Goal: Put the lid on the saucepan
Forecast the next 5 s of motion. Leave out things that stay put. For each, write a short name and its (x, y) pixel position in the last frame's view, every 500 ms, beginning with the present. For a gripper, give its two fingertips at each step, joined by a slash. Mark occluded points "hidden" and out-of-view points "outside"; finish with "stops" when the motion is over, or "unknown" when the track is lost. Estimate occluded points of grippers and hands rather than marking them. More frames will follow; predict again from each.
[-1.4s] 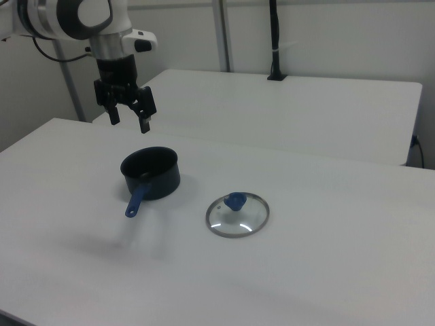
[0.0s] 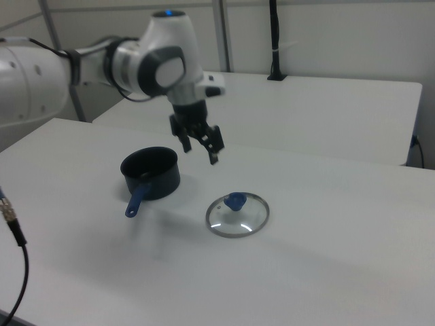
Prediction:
glass lid with blue knob: (237, 214) (238, 214) (238, 213) (239, 213) (239, 213) (239, 214) (240, 214) (225, 198) (200, 173) (177, 153) (161, 156)
gripper: (213, 162)/(189, 151) (248, 196)/(224, 186) (253, 207)/(229, 198) (252, 207)/(229, 198) (252, 207)/(229, 197) (251, 208)/(228, 198) (248, 211)/(230, 204) (247, 210)/(232, 203) (225, 170)/(211, 163) (175, 147)/(161, 143) (155, 146)/(141, 143)

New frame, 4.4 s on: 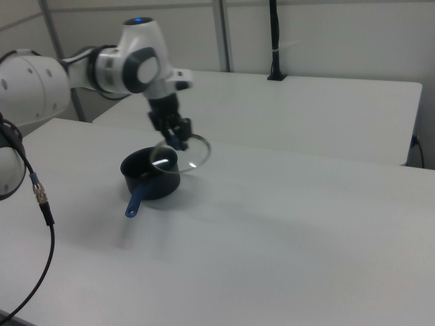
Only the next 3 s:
glass lid with blue knob: (180, 153) (164, 156) (148, 159) stops
gripper: (186, 150)/(172, 145) (155, 146)/(141, 142) (152, 155)/(138, 152) (148, 157)/(134, 154) (154, 156)/(133, 152) (138, 138)/(116, 134) (153, 137)/(128, 132)

